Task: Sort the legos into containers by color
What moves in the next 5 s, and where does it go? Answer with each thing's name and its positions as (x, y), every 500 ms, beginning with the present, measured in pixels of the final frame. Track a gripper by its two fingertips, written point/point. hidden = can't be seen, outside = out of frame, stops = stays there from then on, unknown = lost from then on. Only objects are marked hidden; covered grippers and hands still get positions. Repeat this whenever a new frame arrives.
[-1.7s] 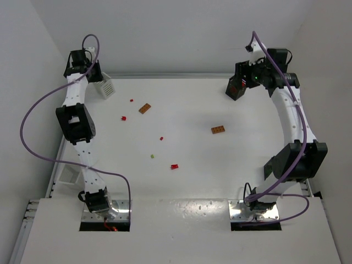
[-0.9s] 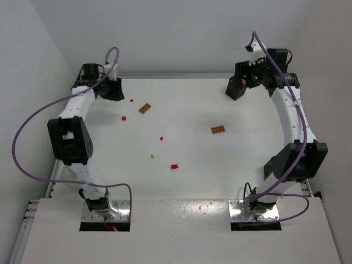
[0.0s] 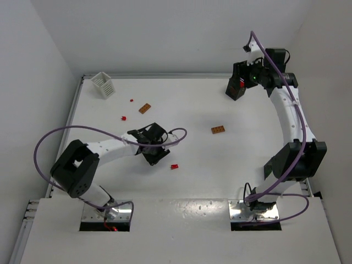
robot's left gripper: (153, 157)/(156, 163) (153, 149)/(157, 155) (152, 152)/(155, 158) (150, 152)/(153, 158) (152, 154)/(153, 156) (137, 102)/(139, 104) (98, 74)/(100, 74) (98, 75)/(101, 75) (93, 76)/(103, 76) (84, 82)/(100, 79) (84, 90)/(101, 87)
robot's right gripper: (230, 83)/(244, 79) (230, 83)/(244, 78) (230, 82)/(244, 78) (230, 82)/(244, 78) (230, 82)/(244, 78) (226, 83)/(240, 78) (220, 85)/(234, 79) (213, 90)/(226, 82) (203, 106)/(211, 96) (180, 160)/(180, 147) (178, 168)/(178, 153)

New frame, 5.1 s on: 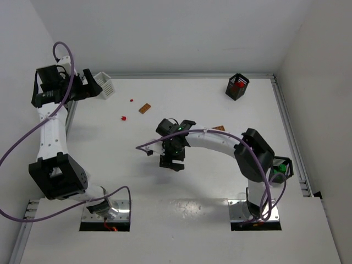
robot's left gripper: (84, 92)/(101, 89) (80, 96)/(97, 91) (81, 99)/(98, 94) (92, 99)/(109, 97) (112, 101)/(128, 104) (114, 109)/(130, 112) (113, 109)/(130, 112) (113, 115)/(128, 118) (115, 123)/(126, 125) (118, 119)/(125, 120) (120, 118)/(125, 119)
robot's right gripper: (176, 170)/(176, 155) (176, 174)/(176, 159) (174, 170)/(174, 161) (171, 150)/(172, 148) (228, 65)/(230, 64) (236, 74)/(238, 73) (242, 71)/(245, 70) (237, 76)/(247, 74) (231, 76)/(241, 74) (219, 91)/(229, 90) (211, 104)/(219, 105)

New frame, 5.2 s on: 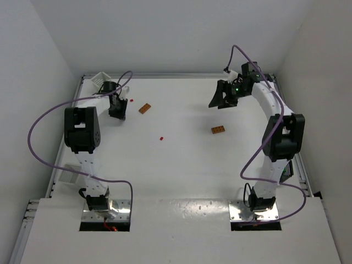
square red lego piece: hidden hidden (169, 126) (175, 130) (176, 130) (174, 129) (182, 123) (207, 103) (222, 89) hidden hidden
robot's left gripper: (121, 118)/(125, 119) (143, 116)/(145, 117) (171, 129)/(172, 132) (174, 129)/(175, 133) (175, 130)/(177, 134) (175, 128)/(177, 133) (173, 126)/(179, 140) (148, 98)/(164, 107) (129, 96)/(145, 100) (119, 96)/(134, 97) (119, 96)/(135, 96)
robot's right gripper: (209, 106)/(217, 108) (199, 110)/(205, 114) (185, 112)/(186, 120) (175, 127)/(176, 135) (173, 131)/(173, 135) (174, 132)/(175, 133) (178, 127)/(178, 129) (206, 111)/(208, 111) (242, 72)/(244, 72) (246, 74)/(248, 74) (242, 75)/(248, 75)

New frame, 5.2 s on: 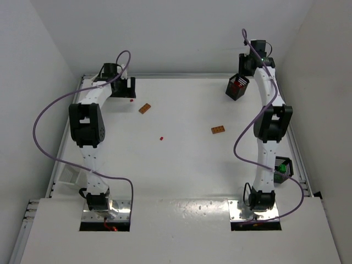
tiny red lego: (131, 100) (131, 100) (131, 100) hidden hidden hidden hidden hidden (174, 123) (175, 124) hidden
robot's left gripper: (121, 96)/(135, 97) (125, 97)/(134, 97) (126, 100)/(134, 101) (130, 100)/(137, 101) (134, 100)/(137, 101) (136, 109)/(139, 110) (156, 109)/(158, 110) (171, 119)/(171, 119) (176, 121)/(176, 120) (176, 122)/(177, 122) (178, 123)/(178, 123)
robot's right gripper: (241, 74)/(247, 74) (238, 74)/(245, 73) (237, 73)/(244, 72) (235, 73)/(242, 72) (234, 73)/(241, 72) (224, 83)/(231, 82) (206, 108)/(211, 109) (205, 114)/(209, 109) (187, 125)/(189, 116) (176, 128)/(178, 119) (174, 126)/(175, 122)

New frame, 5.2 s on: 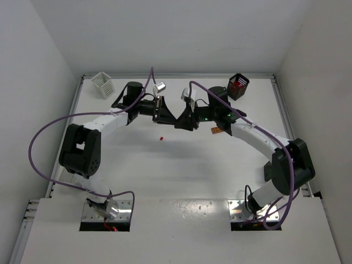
tiny red lego: hidden (173, 152) (166, 160) hidden hidden hidden hidden hidden hidden hidden hidden
robot's left gripper: (177, 123)/(178, 122) (174, 122)/(176, 118) (161, 119)/(165, 116) (130, 115)/(137, 111) (117, 111)/(126, 106) (117, 111)/(125, 106) (115, 111)/(124, 106) (118, 110)/(128, 107) (129, 104)/(145, 107) stops
robot's right gripper: (174, 126)/(175, 122) (175, 123)/(175, 123) (182, 134)/(183, 132) (168, 166)/(167, 155) (160, 166)/(161, 161) (161, 167)/(163, 161) (162, 164)/(163, 164) (172, 130)/(173, 129) (233, 73)/(233, 73) (240, 78)/(241, 78) (239, 76)/(244, 75)

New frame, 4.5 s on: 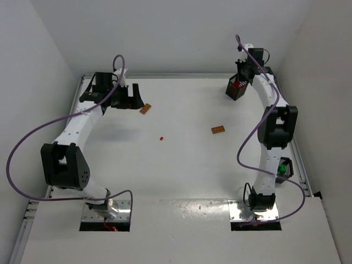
robot's left gripper: (128, 104)/(144, 105) (128, 104)/(144, 105) (131, 104)/(146, 106) (117, 103)/(127, 101) (118, 105)/(127, 102) (119, 107)/(127, 103) (118, 107)/(126, 104) (119, 108)/(126, 104) (119, 109)/(127, 105) (120, 109)/(127, 105) (124, 109)/(134, 108)
robot's right gripper: (241, 77)/(241, 77) (239, 76)/(244, 75) (199, 108)/(201, 104) (171, 134)/(169, 128) (162, 143)/(160, 139) (161, 142)/(158, 137) (161, 140)/(158, 135) (162, 140)/(159, 135) (161, 140)/(159, 136) (163, 140)/(162, 139) (173, 138)/(173, 137)

